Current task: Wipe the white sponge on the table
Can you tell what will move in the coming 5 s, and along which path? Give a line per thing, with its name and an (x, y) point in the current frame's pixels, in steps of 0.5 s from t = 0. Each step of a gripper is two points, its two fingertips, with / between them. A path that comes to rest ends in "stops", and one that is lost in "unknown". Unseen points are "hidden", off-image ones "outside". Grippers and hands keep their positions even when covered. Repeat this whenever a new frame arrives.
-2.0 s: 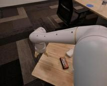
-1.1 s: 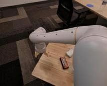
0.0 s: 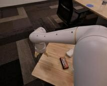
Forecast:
robot's right gripper: (37, 57)/(48, 56) (37, 57)/(48, 56) (37, 57)/(48, 56) (37, 57)/(48, 56) (38, 57)/(48, 56) (44, 53)/(55, 53) (51, 50)/(61, 51) (61, 48)/(70, 51) (62, 48)/(71, 51) (65, 49)/(74, 52) (65, 51)/(74, 54)

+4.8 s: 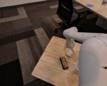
white sponge: (71, 53) (70, 53) (70, 53) (70, 54) (71, 54) (71, 54) (70, 53) (63, 49) (57, 48) (54, 50) (53, 53)
robot's right gripper: (65, 51)/(74, 54) (65, 50)/(73, 54) (69, 53)/(70, 53) (71, 54)/(72, 54) (72, 55)/(72, 55) (73, 53)/(74, 53) (69, 52)/(69, 53) (60, 49)/(61, 49) (56, 46)/(56, 46) (56, 48)/(56, 48) (51, 53)/(52, 52)

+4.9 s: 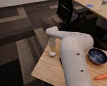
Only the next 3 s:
white sponge: (52, 53) (57, 52) (62, 52) (65, 54) (68, 56) (71, 59) (66, 54)
robot's right gripper: (52, 52)/(53, 52) (52, 52)/(53, 52) (61, 50)/(62, 50) (69, 51)/(69, 51) (72, 54)/(73, 55) (73, 57)/(74, 57) (68, 53)/(69, 53)

